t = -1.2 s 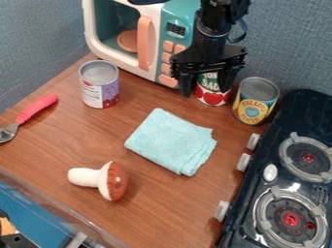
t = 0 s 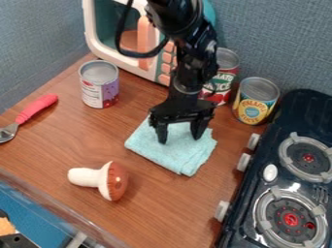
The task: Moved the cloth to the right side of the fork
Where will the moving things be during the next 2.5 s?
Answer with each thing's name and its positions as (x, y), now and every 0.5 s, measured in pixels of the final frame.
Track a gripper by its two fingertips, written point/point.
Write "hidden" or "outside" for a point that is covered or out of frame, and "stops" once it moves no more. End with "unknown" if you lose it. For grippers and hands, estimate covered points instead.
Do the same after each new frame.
light blue cloth: (172, 142) (160, 138) (133, 135) (85, 133) (51, 139) (35, 149)
black robot gripper: (162, 143)/(197, 139) (150, 143)/(183, 138) (122, 141)/(155, 136) (72, 137)/(107, 133) (36, 140)/(73, 137) (19, 147)/(60, 143)

